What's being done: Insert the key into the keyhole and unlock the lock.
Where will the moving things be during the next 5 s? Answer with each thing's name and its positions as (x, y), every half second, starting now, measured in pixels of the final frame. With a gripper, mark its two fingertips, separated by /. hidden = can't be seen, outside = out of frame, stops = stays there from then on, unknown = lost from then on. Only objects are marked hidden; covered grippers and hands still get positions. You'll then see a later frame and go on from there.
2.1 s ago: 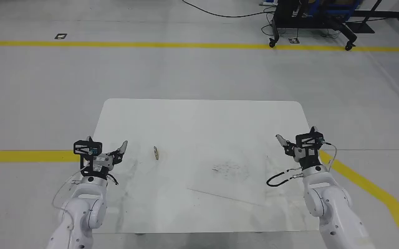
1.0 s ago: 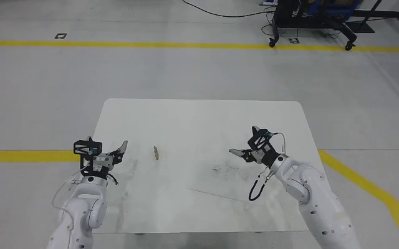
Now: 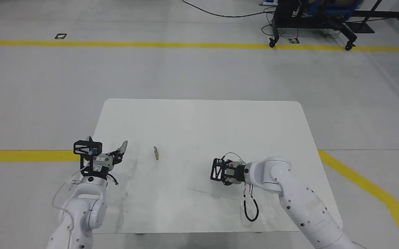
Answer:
small silver key: hidden (212, 166) (213, 168) (213, 162) (213, 154) (210, 150) (206, 147) (203, 144) (202, 144) (197, 140) (199, 144)
robot's left gripper: (90, 139)/(130, 143) (90, 139)/(130, 143) (90, 139)/(130, 143) (90, 139)/(130, 143) (89, 137)/(129, 141) (169, 132)/(172, 148) (178, 134)/(173, 144) (193, 140)/(190, 151) (202, 147)/(202, 151) (200, 142)/(200, 142) (186, 132)/(186, 132)
robot's right gripper: (213, 178)/(215, 165) (212, 168)/(212, 168) (212, 168)/(212, 168) (211, 160)/(211, 160) (215, 152)/(215, 152) (211, 152)/(211, 152) (208, 150)/(208, 149) (207, 141)/(206, 140) (204, 142)/(204, 141) (201, 145)/(201, 144) (210, 154)/(203, 139)

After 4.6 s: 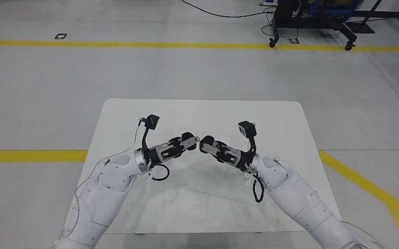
small silver key: (196, 139) (199, 146) (204, 154) (207, 159) (214, 157) (225, 153) (235, 149) (239, 148) stops
robot's left gripper: (196, 139)/(196, 139) (191, 135)/(191, 135) (206, 157)/(207, 157) (208, 159)/(208, 159) (208, 160)/(208, 160) (206, 153)/(208, 159) (199, 149)/(206, 166) (179, 136)/(200, 157) (131, 154)/(166, 166) (146, 151)/(166, 157) (151, 150)/(160, 153)
robot's right gripper: (202, 147)/(200, 142) (210, 155)/(203, 139) (216, 169)/(217, 154) (210, 162)/(211, 157) (208, 162)/(208, 158) (212, 160)/(212, 160) (241, 150)/(241, 150) stops

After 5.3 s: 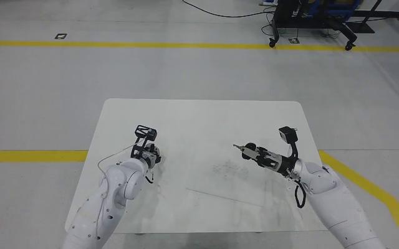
small silver key: (239, 148) (239, 148) (239, 148) (239, 148) (236, 147) (222, 144) (212, 145) (204, 143) (204, 136) (203, 129) (201, 130)
brass padlock: (156, 153) (163, 156) (170, 158) (179, 161) (177, 155) (187, 146) (192, 146) (192, 147) (194, 148) (196, 149) (191, 148)
robot's left gripper: (154, 149)/(160, 150) (156, 148)/(156, 148) (154, 151)/(154, 151) (179, 157)/(179, 157) (177, 150)/(178, 150) (183, 138)/(183, 138) (193, 138)/(192, 138) (193, 140)/(193, 139) (193, 141)/(192, 141) (194, 145)/(194, 145) (195, 145)/(194, 144)
robot's right gripper: (242, 149)/(242, 149) (242, 149)/(242, 149) (242, 149)/(242, 149) (242, 149)/(242, 149) (242, 149)/(242, 149) (227, 147)/(227, 147) (215, 147)/(215, 147) (205, 148)/(205, 147) (203, 134)/(203, 134) (211, 120)/(211, 120) (196, 141)/(196, 141)

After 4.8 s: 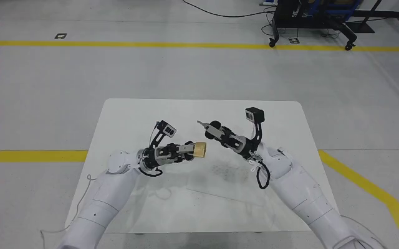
small silver key: (203, 125) (199, 139) (203, 143) (210, 144) (215, 149) (214, 149) (214, 144) (214, 141) (215, 139) (213, 138) (212, 136)
brass padlock: (197, 149) (182, 146) (184, 140) (190, 134) (204, 133) (203, 128) (204, 129) stops
robot's left gripper: (195, 147)/(194, 147) (187, 137)/(187, 137) (195, 130)/(195, 130) (198, 125)/(198, 125) (206, 127)/(206, 127) stops
robot's right gripper: (206, 127)/(206, 127) (199, 146)/(199, 146) (202, 146)/(202, 145) (213, 148)/(213, 147) (218, 152)/(218, 152) (216, 152)/(216, 152) (218, 144)/(218, 145) (217, 143)/(217, 143) (218, 140)/(218, 140) (214, 139)/(214, 140) (214, 133)/(211, 139)

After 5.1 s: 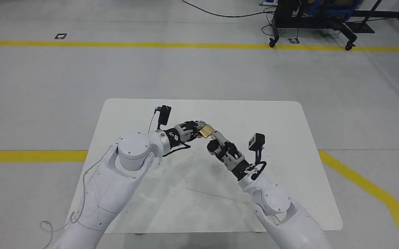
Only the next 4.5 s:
small silver key: (212, 135) (211, 133) (212, 133) (212, 135) (212, 137) (213, 137) (216, 136) (221, 152) (225, 172) (229, 169)
brass padlock: (206, 129) (204, 127) (205, 127) (206, 128) (206, 130) (208, 130) (210, 128) (216, 143) (223, 164) (228, 162)
robot's left gripper: (205, 124)/(206, 124) (204, 122)/(204, 121) (205, 122)/(205, 122) (206, 123)/(207, 123) (207, 123)/(207, 123) (208, 123)/(208, 123) (208, 120)/(208, 120) (218, 139)/(218, 139) (223, 157)/(224, 157) (209, 152)/(235, 146)
robot's right gripper: (216, 131)/(211, 142) (221, 129)/(211, 149) (226, 127)/(205, 154) (214, 136)/(212, 137) (211, 137)/(211, 137) (216, 137)/(216, 138) (225, 127)/(213, 145) (300, 115)/(262, 139) (303, 116)/(264, 139) (303, 116)/(264, 139)

